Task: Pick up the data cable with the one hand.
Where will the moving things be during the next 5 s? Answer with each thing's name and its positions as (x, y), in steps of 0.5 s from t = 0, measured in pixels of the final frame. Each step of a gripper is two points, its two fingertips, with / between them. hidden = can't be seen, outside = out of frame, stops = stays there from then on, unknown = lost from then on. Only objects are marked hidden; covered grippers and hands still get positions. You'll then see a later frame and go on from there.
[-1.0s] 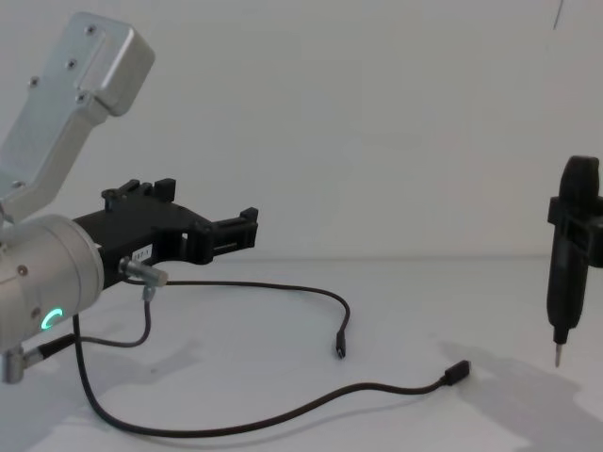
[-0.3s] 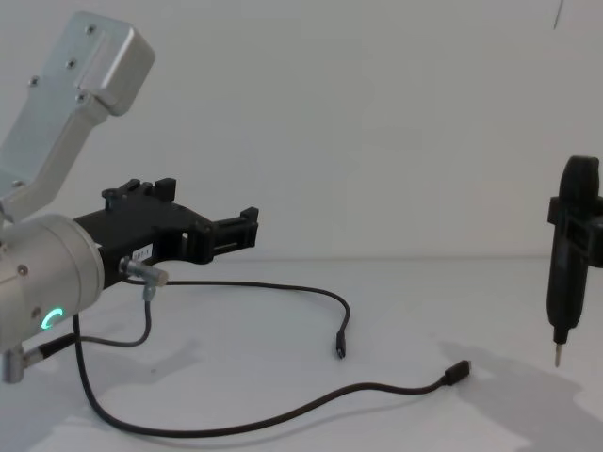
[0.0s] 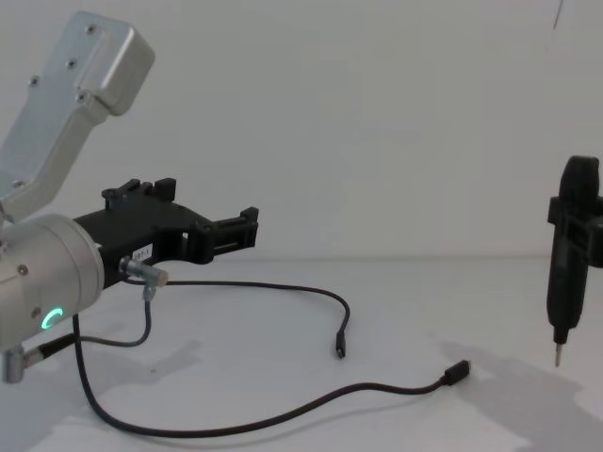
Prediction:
black data cable: (242, 371) (242, 371) (242, 371) (242, 371) (242, 371) (242, 371) (242, 371) (242, 371) (243, 367) (244, 362) (245, 357)
black voltage tester pen: (570, 254) (570, 254) (570, 254) (570, 254) (570, 254) (570, 254) (570, 254) (570, 254) (570, 250) (569, 243) (569, 237)
left gripper: (251, 220)/(167, 189) (251, 221)/(168, 190) (259, 231)/(179, 198) (276, 261)/(204, 222) (300, 310)/(238, 260) (341, 358)/(277, 306) (367, 396)/(301, 342) (375, 410)/(316, 363) (373, 402)/(328, 367) (368, 390)/(339, 366) (364, 377)/(350, 365)
right gripper: (553, 211)/(570, 207) (553, 211)/(570, 207) (553, 211)/(570, 207) (553, 211)/(570, 207) (553, 211)/(570, 207) (553, 211)/(570, 207) (553, 211)/(570, 207) (553, 211)/(570, 207) (553, 206)/(570, 203) (553, 200)/(570, 197) (553, 193)/(570, 191)

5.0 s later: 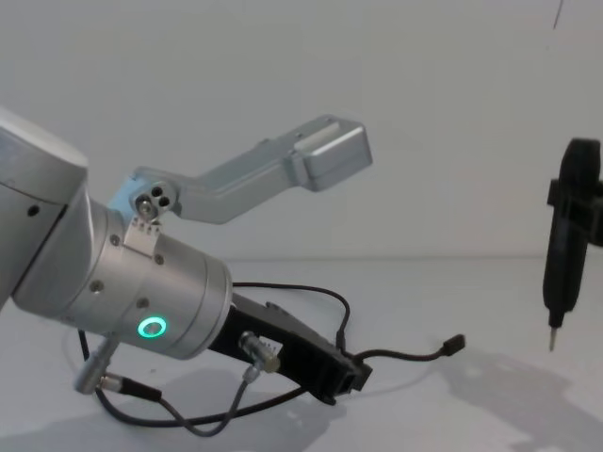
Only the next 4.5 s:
black data cable: (245, 357) (251, 344) (253, 338) stops
black voltage tester pen: (569, 236) (579, 158) (584, 117) (566, 133) (546, 157) (532, 171) (529, 183) (527, 189) (522, 194) (520, 196)
left gripper: (364, 377)/(351, 364) (368, 350)/(355, 339) (367, 339)/(354, 328) stops
right gripper: (553, 193)/(570, 190) (570, 109)/(586, 109) (584, 56)/(599, 59) (564, 84)/(580, 87) (542, 110)/(559, 113) (527, 126)/(544, 128) (523, 138)/(540, 140) (519, 146)/(536, 148) (514, 151)/(531, 153) (512, 153)/(529, 154)

